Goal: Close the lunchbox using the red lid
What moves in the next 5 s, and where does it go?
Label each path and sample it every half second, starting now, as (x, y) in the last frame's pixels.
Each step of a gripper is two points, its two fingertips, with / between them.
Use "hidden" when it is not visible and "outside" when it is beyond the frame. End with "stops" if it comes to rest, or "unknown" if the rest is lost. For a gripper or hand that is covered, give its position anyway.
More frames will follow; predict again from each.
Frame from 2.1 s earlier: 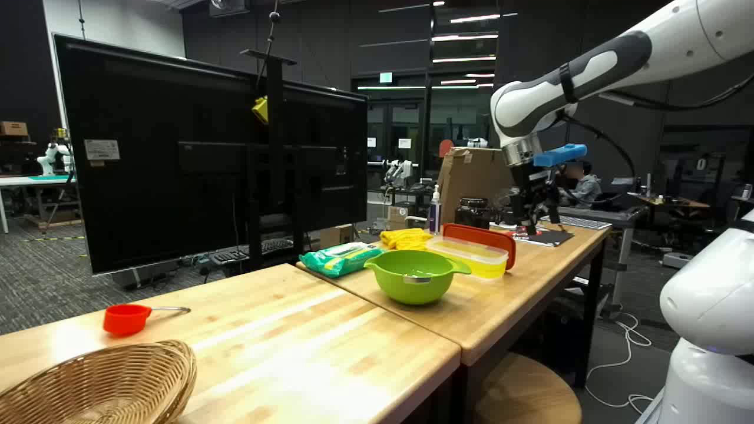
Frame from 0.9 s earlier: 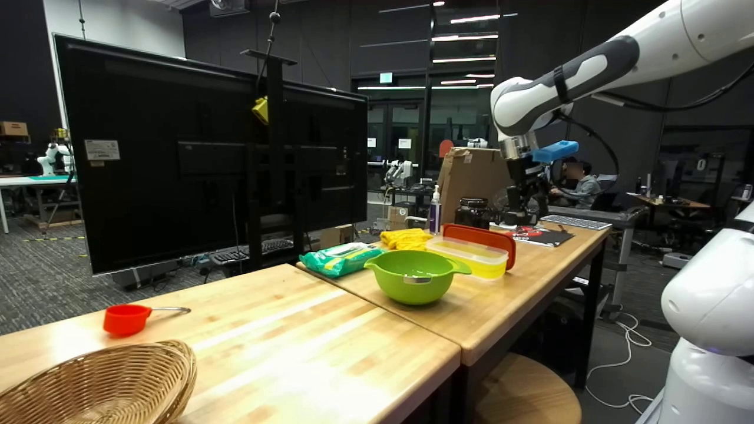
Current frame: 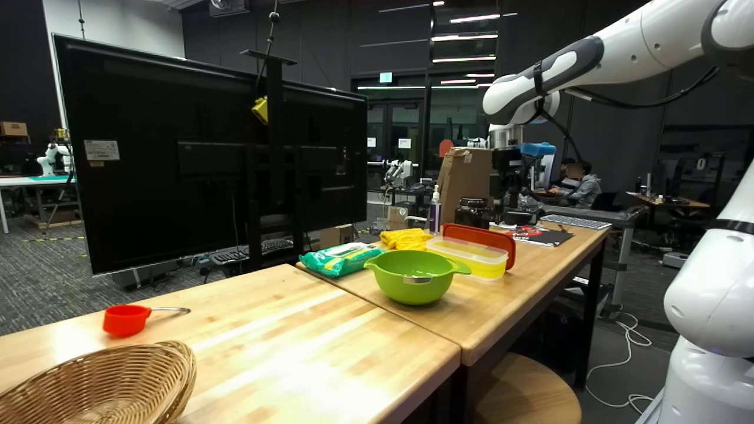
red lunchbox lid: (478, 246) (478, 246) (478, 246) (478, 246) (478, 246) (478, 246) (478, 246) (479, 246) (482, 245) (485, 240) (492, 228)
gripper: (513, 208)/(500, 213) (513, 212)/(500, 217) (510, 215)/(500, 220) (503, 218)/(496, 222) (495, 224)/(488, 228) (488, 228)/(481, 232) (482, 231)/(474, 234) (481, 236)/(473, 239) (479, 240)/(476, 241) (480, 237)/(479, 237) (488, 224)/(486, 225)

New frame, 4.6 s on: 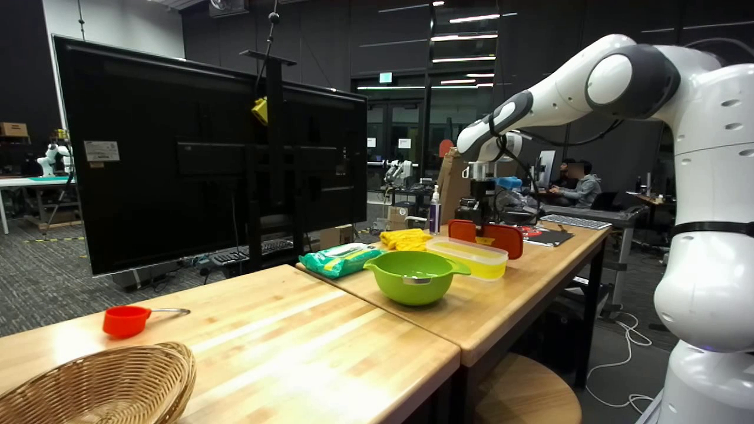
red lunchbox lid: (485, 239) (493, 225) (506, 212) (516, 205) (502, 205) (489, 209) (479, 214) (471, 223) (472, 225) (476, 229) (489, 227)
gripper: (481, 235)/(480, 236) (489, 221)/(487, 222) (500, 209)/(497, 211) (511, 204)/(509, 206) (494, 202)/(492, 205) (480, 206)/(478, 209) (470, 211)/(468, 214) (460, 220)/(458, 223) (463, 222)/(461, 225) (466, 228)/(464, 231) (482, 231)/(481, 235)

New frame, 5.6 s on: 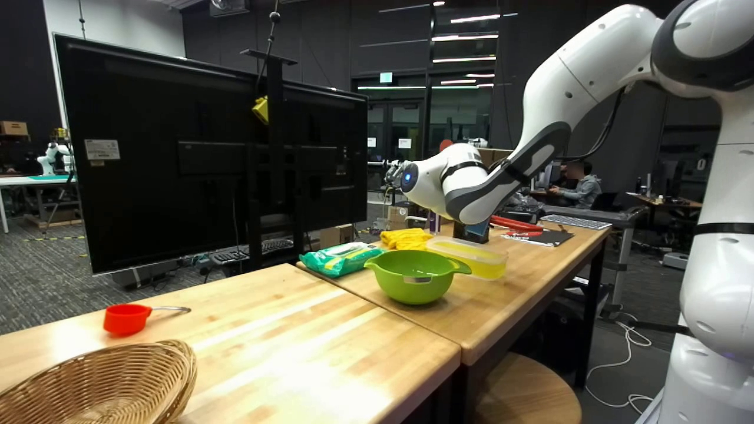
red lunchbox lid: (505, 223) (495, 225) (484, 227) (473, 230) (469, 234) (470, 234) (469, 240) (467, 243) (467, 240) (466, 245) (465, 247)
gripper: (492, 221)/(490, 225) (481, 219)/(479, 223) (468, 223)/(466, 226) (459, 230)/(458, 234) (457, 235)/(456, 239) (459, 235)/(457, 239) (462, 229)/(457, 244) (463, 219)/(454, 246) (462, 204)/(452, 230) (462, 193)/(451, 220) (463, 191)/(450, 215)

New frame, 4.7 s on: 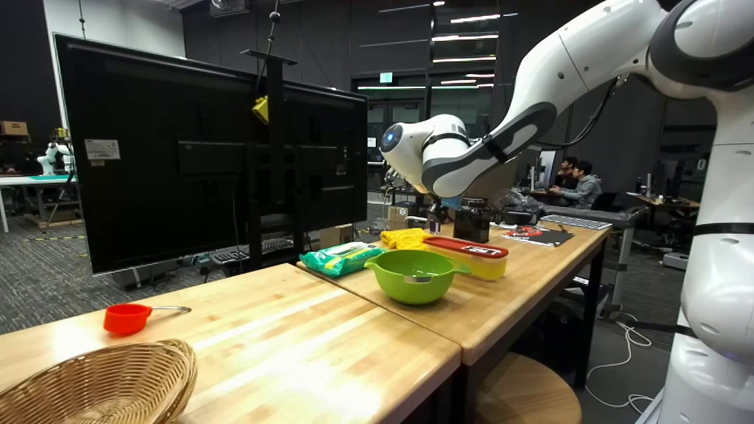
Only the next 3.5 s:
gripper: (462, 193)/(451, 219) (465, 187)/(451, 209) (470, 187)/(454, 201) (488, 196)/(471, 204) (505, 200)/(489, 204) (485, 198)/(468, 198) (447, 197)/(431, 197) (416, 199)/(400, 199)

